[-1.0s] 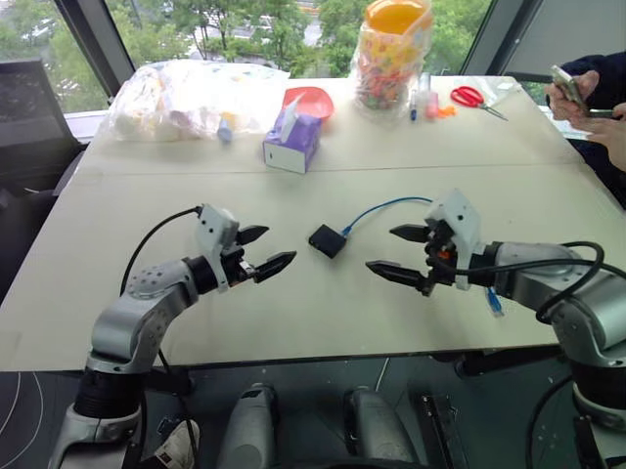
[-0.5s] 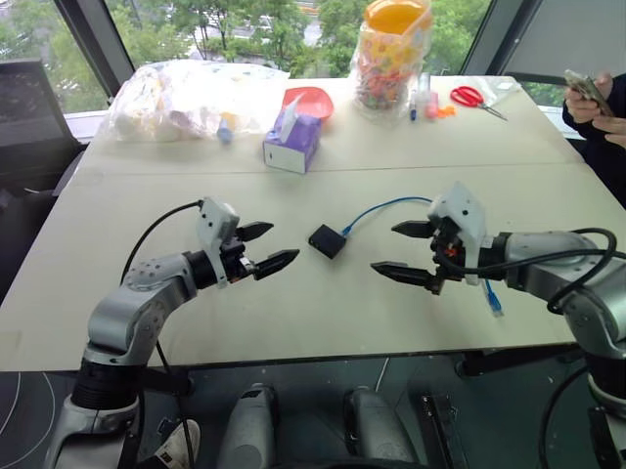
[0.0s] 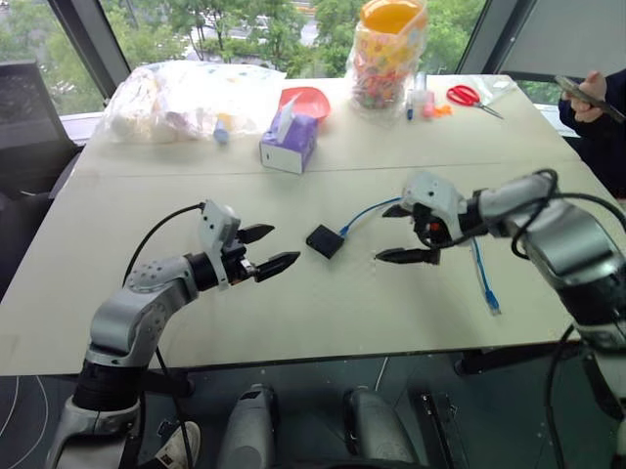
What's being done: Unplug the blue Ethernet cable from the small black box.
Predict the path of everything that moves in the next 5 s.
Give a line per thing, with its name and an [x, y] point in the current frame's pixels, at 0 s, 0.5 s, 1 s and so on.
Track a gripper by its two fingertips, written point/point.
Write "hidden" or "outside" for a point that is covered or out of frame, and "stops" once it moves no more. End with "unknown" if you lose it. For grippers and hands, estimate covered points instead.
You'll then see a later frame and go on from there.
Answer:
small black box: [327, 241] [327, 241] [320, 240] [312, 232] [293, 200] [296, 206] [296, 215] [290, 234] [289, 231] stops
blue Ethernet cable: [443, 221] [443, 221] [438, 222] [433, 221] [420, 221] [421, 222] [421, 224] [424, 239] stops
left gripper: [275, 227]/[300, 252] [265, 230]/[294, 255] [256, 228]/[287, 252] [255, 226]/[287, 249] [284, 197]/[307, 214] [292, 202]/[297, 210] [291, 211]/[295, 218] [284, 229]/[286, 238] stops
right gripper: [381, 215]/[375, 257] [349, 220]/[352, 247] [341, 230]/[347, 245] [333, 226]/[335, 232] [315, 197]/[316, 204] [317, 198]/[318, 205] [317, 186]/[316, 222] [320, 205]/[312, 234] [312, 224]/[307, 243] [312, 227]/[308, 242] [311, 229]/[309, 240]

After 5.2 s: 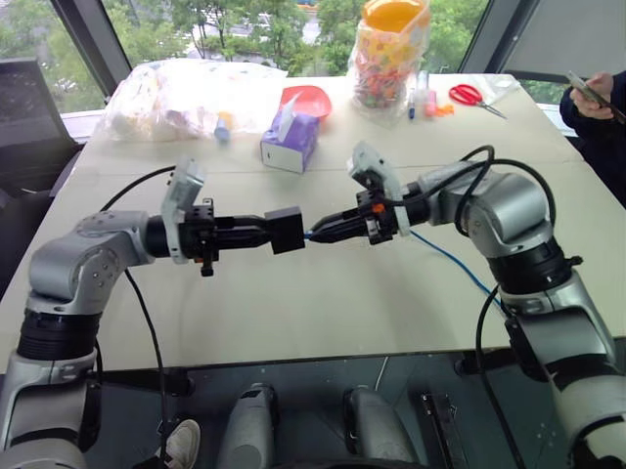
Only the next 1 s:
small black box: [285, 230] [275, 223] [302, 216]
blue Ethernet cable: [422, 242] [458, 224] [459, 224]
left gripper: [280, 225]/[282, 234] [271, 217]/[273, 227] [297, 212]/[300, 219]
right gripper: [310, 230]/[309, 239] [356, 190]/[350, 199] [387, 170]/[362, 188]

